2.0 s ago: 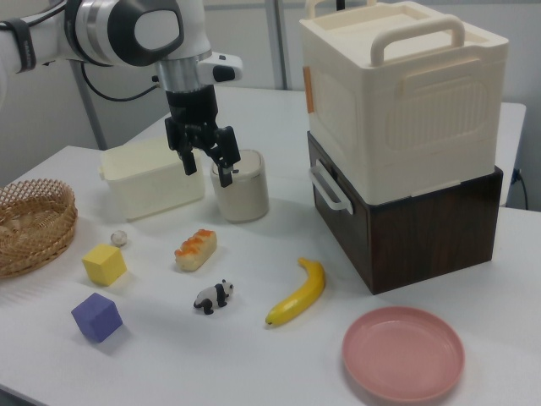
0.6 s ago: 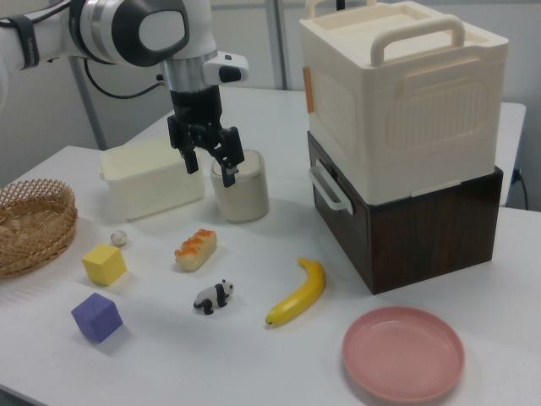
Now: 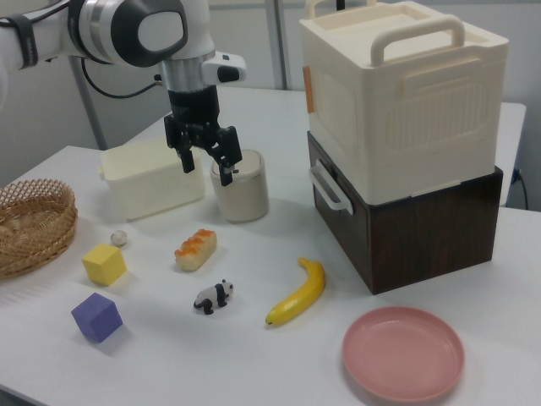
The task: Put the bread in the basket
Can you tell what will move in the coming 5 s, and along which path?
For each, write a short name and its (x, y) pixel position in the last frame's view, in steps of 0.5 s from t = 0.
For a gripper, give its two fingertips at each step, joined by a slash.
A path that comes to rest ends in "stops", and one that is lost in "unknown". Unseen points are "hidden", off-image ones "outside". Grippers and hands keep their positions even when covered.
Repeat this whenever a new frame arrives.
bread roll: (196, 250) (196, 250) (196, 250) (196, 250) (196, 250) (195, 250) (194, 239) (194, 214) (194, 188) (201, 157) (208, 190)
gripper: (226, 183)/(191, 172) (219, 179)/(184, 165) (192, 199)/(159, 185) (199, 231)/(169, 219) (203, 262)/(176, 252) (203, 264)/(181, 256) (200, 259)/(182, 252) (189, 234)/(170, 228) (204, 200)/(184, 196) (211, 170)/(190, 167) (204, 167)/(183, 164)

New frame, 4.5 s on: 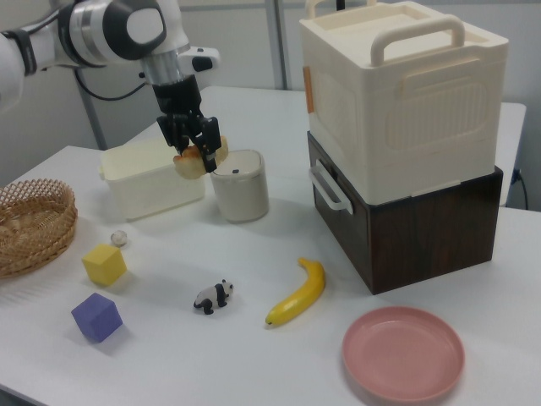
bread roll: (201, 157) (208, 190) (214, 223) (221, 256) (221, 258) (220, 258) (220, 258) (221, 258) (222, 258) (223, 257) (215, 240)
toy panda: (214, 297) (213, 301) (212, 305) (211, 309) stops
gripper: (210, 170)/(190, 167) (204, 167)/(183, 164) (170, 161)/(148, 160) (138, 156)/(115, 156) (134, 155)/(110, 155) (165, 157)/(134, 154) (200, 169)/(170, 163) (218, 213)/(188, 207) (228, 247)/(196, 241) (232, 261)/(206, 258) (239, 240)/(217, 238)

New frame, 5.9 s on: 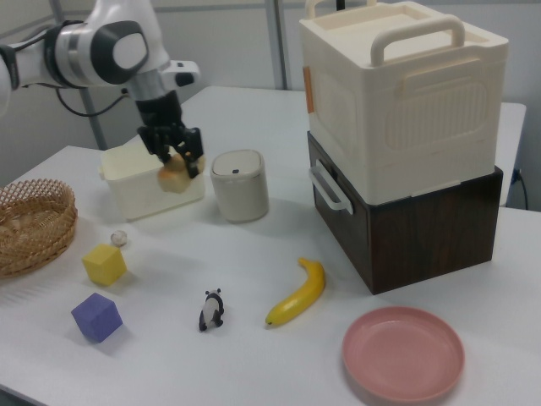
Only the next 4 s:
bread roll: (181, 172) (107, 179) (32, 187) (29, 208) (24, 218) (12, 224) (7, 227) stops
gripper: (194, 176)/(172, 172) (121, 172)/(101, 169) (35, 187)/(13, 185) (24, 191)/outside (20, 190)/outside (38, 176)/(8, 171) (113, 163)/(80, 158) (180, 172)/(146, 164) (185, 176)/(151, 168)

